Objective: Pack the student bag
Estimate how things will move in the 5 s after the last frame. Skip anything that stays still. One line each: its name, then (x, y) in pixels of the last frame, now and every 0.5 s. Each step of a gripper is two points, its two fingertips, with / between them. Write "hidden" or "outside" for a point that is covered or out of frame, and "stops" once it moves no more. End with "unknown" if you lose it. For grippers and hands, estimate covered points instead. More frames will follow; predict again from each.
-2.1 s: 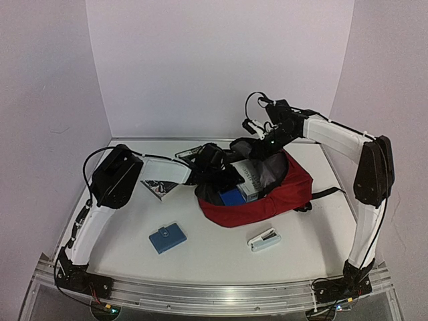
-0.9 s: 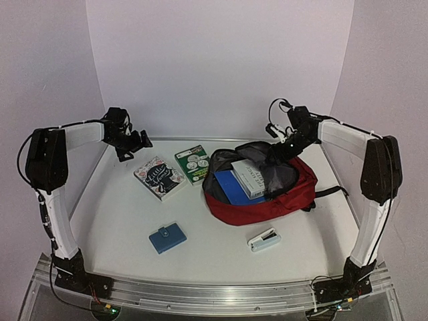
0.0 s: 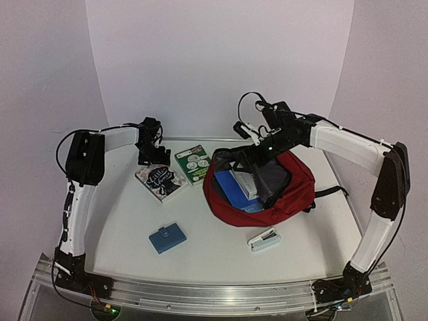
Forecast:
floral Little Women book: (162, 181) (158, 199) (155, 216) (157, 220) (161, 219) (161, 214) (164, 187) (172, 164) (179, 165) (181, 169) (182, 174)
blue wallet: (168, 238) (169, 244) (170, 249) (170, 252) stops
left gripper: (169, 165)/(148, 167) (160, 182)/(139, 188) (152, 197)/(131, 207) (150, 201)/(130, 216) (152, 201)/(132, 218) (152, 194)/(132, 212) (148, 174)/(131, 193) (149, 163)/(135, 183) (153, 166)/(141, 185) (157, 167)/(144, 185) (160, 168)/(146, 185)
right gripper: (233, 168)/(251, 173) (207, 198)/(225, 198) (184, 223)/(202, 220) (182, 219)/(197, 217) (181, 212)/(192, 212) (180, 206)/(190, 207) (184, 179)/(192, 182) (193, 158)/(200, 161) (200, 159)/(207, 162) (202, 163)/(209, 166) (204, 167)/(211, 171)

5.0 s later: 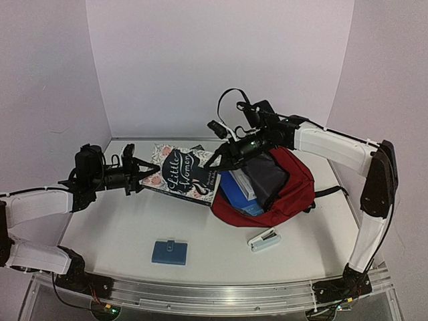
red backpack: (259, 186) (259, 186) (259, 186) (259, 186) (259, 186) (259, 186) (259, 186) (259, 186) (259, 186) (254, 186) (249, 186)
floral Little Women book: (182, 174) (179, 173) (179, 159) (181, 158) (189, 160) (192, 161) (183, 165) (172, 165) (168, 169) (185, 169) (211, 168)
white book: (253, 179) (253, 179) (253, 179) (253, 179) (253, 179) (253, 179) (253, 179) (253, 179) (253, 179) (248, 180) (244, 181)
left gripper: (160, 168)/(146, 185) (156, 167)/(146, 181) (154, 156)/(145, 172) (155, 153)/(146, 174) (160, 156)/(152, 174) (169, 161)/(160, 175) (164, 167)/(158, 176) (154, 168)/(150, 176) (151, 172)/(146, 180) (168, 170)/(164, 178) (195, 169)/(190, 177)
right gripper: (204, 167)/(211, 171) (213, 153)/(227, 159) (209, 161)/(218, 169) (202, 166)/(212, 172) (207, 169)/(217, 173) (211, 170)/(221, 174) (225, 155)/(234, 160) (242, 168)/(249, 172) (249, 169)/(254, 173) (248, 159)/(252, 163) (245, 154)/(249, 158)

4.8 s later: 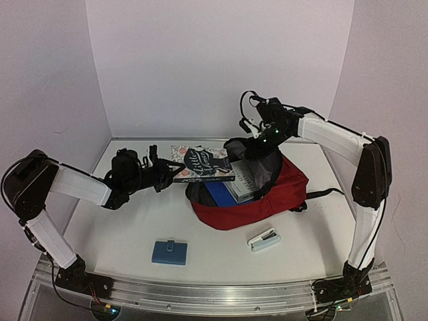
floral Little Women book: (202, 165) (229, 174) (242, 174) (245, 177) (244, 177) (246, 177) (249, 177) (251, 177) (253, 176) (255, 175) (257, 175)
left gripper: (185, 165)/(181, 174) (213, 176)/(209, 183) (232, 174)/(225, 183) (227, 174)/(220, 184) (228, 175)/(220, 185) (235, 176)/(227, 185) (242, 178)/(235, 185) (246, 177)/(238, 183) (227, 167)/(214, 172) (208, 157)/(190, 160) (200, 153)/(179, 155)
right gripper: (245, 154)/(249, 158) (245, 154)/(249, 158) (244, 154)/(248, 158) (244, 154)/(248, 158) (244, 156)/(248, 160) (243, 157)/(247, 161) (243, 158)/(247, 162) (244, 158)/(248, 162) (252, 158)/(256, 162) (259, 157)/(263, 161) (263, 158)/(269, 162)

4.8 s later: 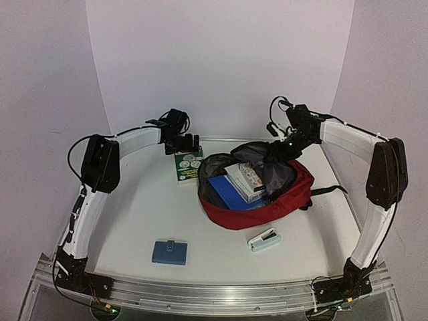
green Treehouse paperback: (191, 165) (191, 165) (181, 172) (168, 181) (164, 185) (164, 185) (164, 185) (161, 201) (158, 215) stops
left gripper: (197, 150)/(175, 153) (204, 158)/(184, 159) (194, 160)/(174, 161) (180, 160)/(159, 162) (174, 163)/(153, 165) (174, 169)/(152, 171) (175, 167)/(153, 168) (170, 176)/(149, 178) (163, 193)/(141, 198) (154, 212)/(134, 222) (157, 209)/(136, 222)
right gripper: (264, 157)/(268, 161) (262, 158)/(269, 162) (254, 159)/(265, 163) (246, 160)/(259, 164) (229, 173)/(249, 175) (212, 191)/(236, 190) (202, 206)/(226, 204) (189, 212)/(211, 209) (175, 216)/(195, 213) (167, 222)/(184, 220) (165, 218)/(178, 219)

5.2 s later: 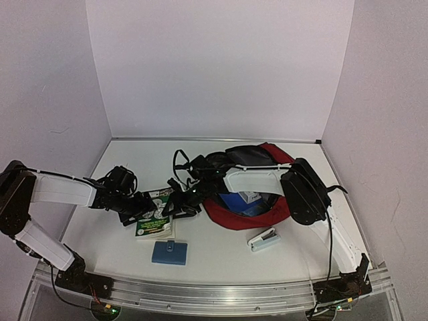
green Treehouse paperback: (155, 214) (156, 211) (152, 186) (173, 151) (209, 124) (205, 124) (199, 124) (195, 133) (193, 144) (191, 155) (195, 160)
left gripper: (157, 209)/(136, 221) (158, 206)/(139, 219) (142, 155)/(123, 173) (143, 148)/(128, 166) (154, 132)/(144, 153) (167, 120)/(165, 146) (164, 114)/(167, 139) (164, 114)/(166, 140) (168, 128)/(166, 146) (172, 143)/(165, 151) (174, 147)/(168, 154)
right gripper: (163, 215)/(175, 217) (166, 211)/(175, 213) (163, 188)/(171, 191) (187, 161)/(194, 164) (221, 148)/(226, 147) (221, 130)/(224, 136) (215, 129)/(219, 134) (211, 135)/(216, 138) (217, 145)/(220, 154) (220, 156)/(227, 179) (235, 173)/(262, 179)

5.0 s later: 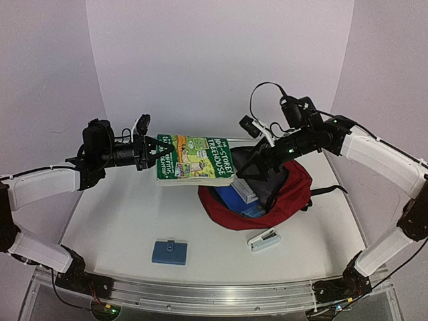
green Treehouse paperback: (195, 160) (198, 156) (200, 153) (223, 198) (222, 212) (220, 216) (199, 182) (182, 127) (185, 128) (188, 126) (191, 124)
left gripper: (175, 148)/(168, 154) (176, 143)/(169, 151) (177, 140)/(170, 148) (181, 154)/(179, 159) (205, 187)/(201, 191) (220, 203)/(215, 207) (195, 170)/(190, 175) (170, 121)/(166, 130) (173, 123)/(169, 132) (176, 122)/(172, 132) (179, 120)/(175, 130)
right gripper: (237, 175)/(264, 179) (225, 168)/(235, 171) (227, 165)/(235, 169) (251, 203)/(258, 204) (253, 213)/(259, 212) (252, 216)/(259, 215) (248, 154)/(269, 159) (233, 124)/(242, 135) (214, 136)/(225, 144) (205, 139)/(215, 146) (205, 136)/(213, 142)

